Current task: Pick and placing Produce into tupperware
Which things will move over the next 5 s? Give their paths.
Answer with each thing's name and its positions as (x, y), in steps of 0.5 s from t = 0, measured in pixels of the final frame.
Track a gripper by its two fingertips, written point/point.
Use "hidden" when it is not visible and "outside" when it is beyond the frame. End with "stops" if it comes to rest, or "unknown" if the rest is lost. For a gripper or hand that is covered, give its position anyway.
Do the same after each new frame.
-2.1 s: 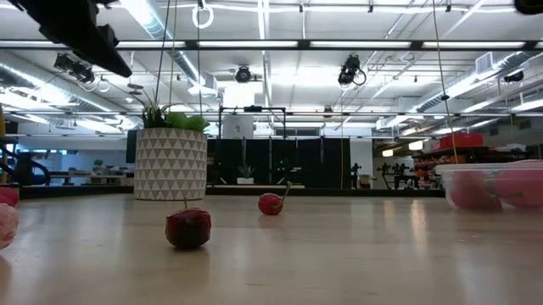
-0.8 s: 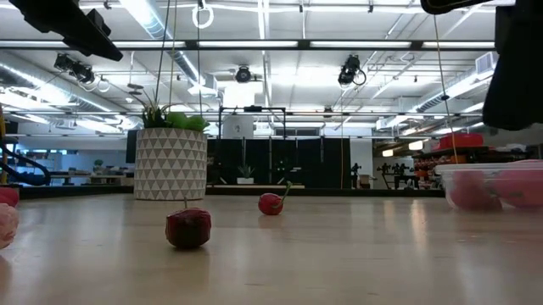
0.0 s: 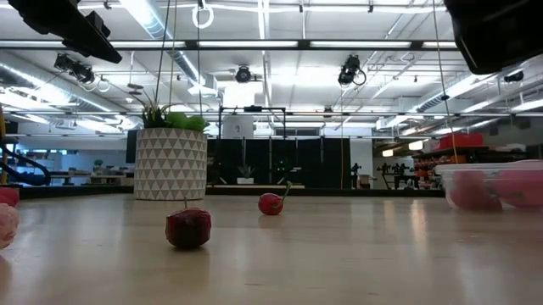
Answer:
pink radish: hidden hidden hidden hidden hidden hidden hidden hidden (479, 99) (541, 88) hidden
robot's left gripper: (119, 60)/(109, 50) (119, 60)/(109, 50) (119, 60)/(109, 51) (118, 62)/(107, 53) (117, 62)/(107, 54) (117, 63)/(107, 54) (117, 63)/(107, 54) (117, 63)/(107, 54) (117, 63)/(107, 54) (111, 71)/(102, 63) (112, 71)/(102, 63)
robot's right gripper: outside outside outside outside outside outside outside (452, 157)/(458, 160) (466, 96)/(472, 98) outside outside

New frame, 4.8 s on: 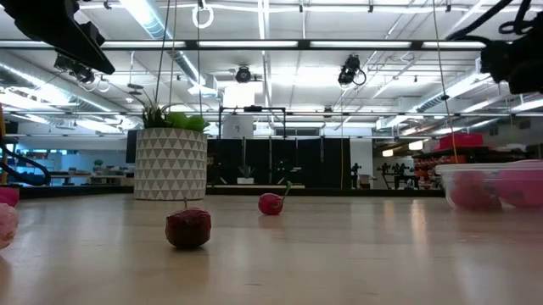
small red radish with green stem: (271, 204) (271, 204) (271, 204) (271, 204) (271, 204) (271, 204) (271, 204) (271, 204) (284, 192) (320, 135) (453, 129)
robot's right gripper: outside outside (385, 61)/(400, 76) (303, 131)/(316, 141) (286, 169)/(298, 172) (279, 186)/(291, 186) (276, 185)/(288, 186) (278, 190)/(282, 190) (278, 192)/(279, 192) (290, 115)/(290, 115) (452, 104)/(452, 104)

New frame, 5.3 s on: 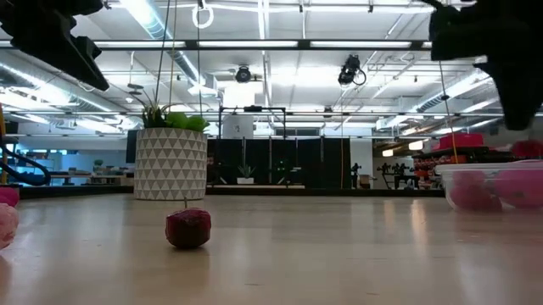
robot's right gripper: (510, 129)/(510, 129) outside outside (522, 120)/(532, 119) (369, 31)/(375, 45) (249, 70)/(258, 86) (197, 158)/(210, 175) (177, 131)/(199, 163) (165, 174)/(192, 202) (134, 204)/(167, 224) (157, 216)/(177, 228)

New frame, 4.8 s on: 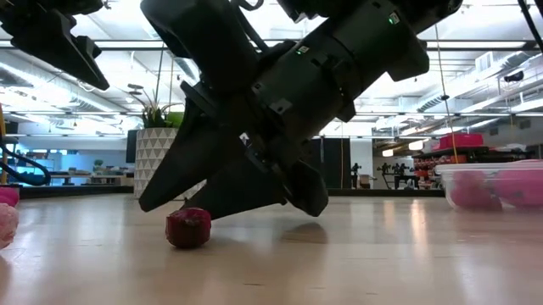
dark red radish: (188, 228) (210, 228) (324, 144) (451, 94) (518, 130) (536, 155) stops
robot's right gripper: (149, 211)/(180, 229) (169, 223)/(171, 225) (249, 141)/(249, 142) (428, 93)/(428, 93) (495, 144)/(495, 144) (522, 158)/(527, 156) (524, 162)/(538, 154) (518, 155)/(527, 148) (392, 99)/(401, 101) outside/(200, 12) (22, 29)/(74, 79)

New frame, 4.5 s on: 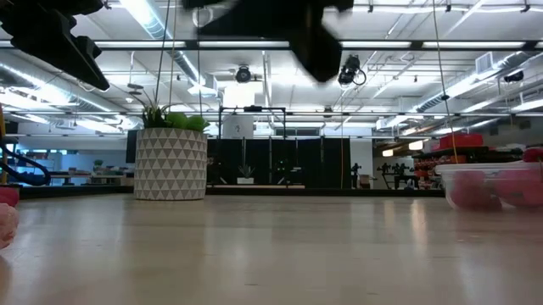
pale pink produce piece: (2, 226) (2, 226) (2, 226) (61, 227) (69, 226) (154, 170) (261, 101) (399, 55) hidden hidden hidden
robot's right gripper: outside/(200, 12) (22, 29)/(74, 79) outside outside/(19, 224) outside/(50, 246) (39, 264)/(47, 263) (152, 134)/(155, 135) (391, 56)/(394, 56) (540, 123)/outside outside outside

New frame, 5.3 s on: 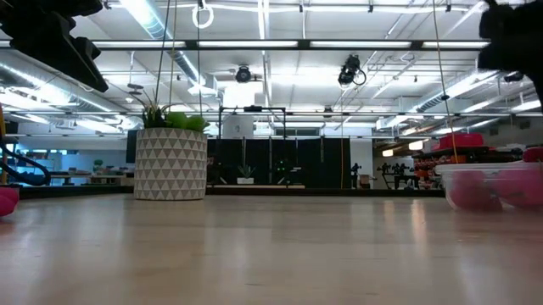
dark red radish: (535, 158) (535, 158) (535, 158) (535, 158) hidden (503, 161) (503, 161) (503, 161) (505, 165) (507, 170) (508, 174)
clear plastic tupperware: (504, 186) (504, 186) (504, 186) (504, 186) (494, 186) (491, 186) (491, 186) (491, 186) (495, 186) (499, 186) (502, 186)
robot's right gripper: outside outside outside outside (489, 161)/(489, 161) (454, 133)/(454, 133) (524, 139)/(524, 139) (518, 155)/(518, 155) (503, 163)/(503, 163) (462, 160)/(462, 160) (424, 127)/(424, 127)

